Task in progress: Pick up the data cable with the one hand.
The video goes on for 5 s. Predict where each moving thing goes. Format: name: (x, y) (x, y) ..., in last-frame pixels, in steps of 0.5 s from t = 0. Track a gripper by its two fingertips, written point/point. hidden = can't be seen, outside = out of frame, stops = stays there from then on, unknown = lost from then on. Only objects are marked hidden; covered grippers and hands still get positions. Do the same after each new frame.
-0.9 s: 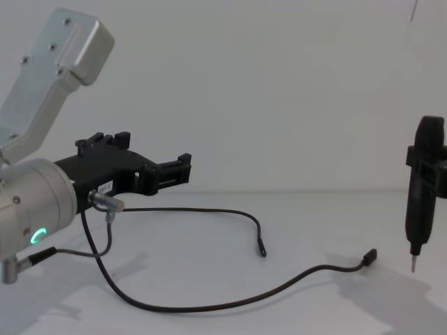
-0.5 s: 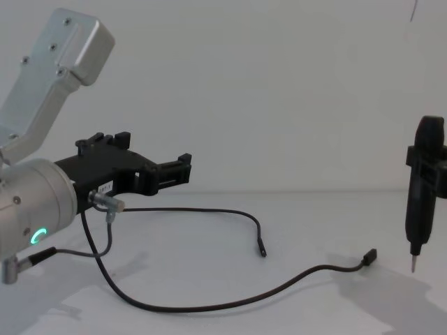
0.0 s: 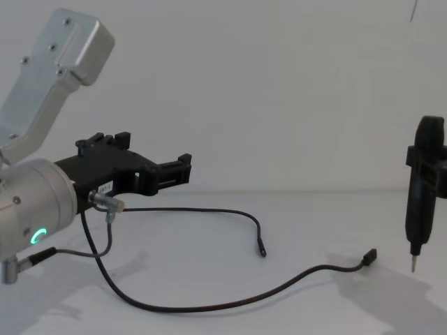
black data cable: (201, 257) (201, 257) (201, 257) (201, 257) (201, 257) (201, 257) (201, 257) (201, 257) (201, 257) (199, 250) (196, 243)
black test pen: (423, 187) (423, 187) (423, 187) (423, 187) (423, 187) (423, 187) (423, 187) (423, 187) (423, 187) (414, 159) (405, 131)
left gripper: (186, 167)/(124, 141) (192, 170)/(133, 142) (210, 178)/(157, 150) (242, 190)/(193, 164) (273, 211)/(223, 184) (303, 236)/(252, 207) (314, 251)/(273, 227) (320, 264)/(292, 245) (327, 276)/(312, 264) (319, 255)/(307, 245) (311, 234)/(303, 226)
right gripper: (416, 161)/(432, 154) (416, 161)/(432, 154) (416, 161)/(432, 154) (416, 161)/(432, 154) (416, 161)/(432, 154) (416, 161)/(432, 154) (416, 161)/(432, 154) (416, 161)/(432, 154) (416, 161)/(432, 154) (407, 133)/(424, 126) (398, 105)/(417, 99)

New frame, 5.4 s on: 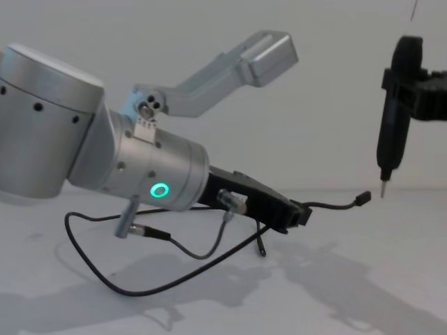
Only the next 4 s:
black test pen: (397, 109) (410, 84) (423, 59) (409, 74) (397, 90) (392, 97) (390, 102) (390, 105) (390, 107)
left gripper: (305, 217)/(300, 211) (300, 210)/(294, 204) (295, 203)/(289, 197) stops
right gripper: (390, 82)/(411, 77) (403, 60)/(422, 54) (416, 37)/(433, 32) (404, 48)/(422, 45) (392, 64)/(411, 61) (389, 71)/(407, 69) (388, 76)/(406, 74) (388, 78)/(406, 76) (388, 80)/(407, 78)

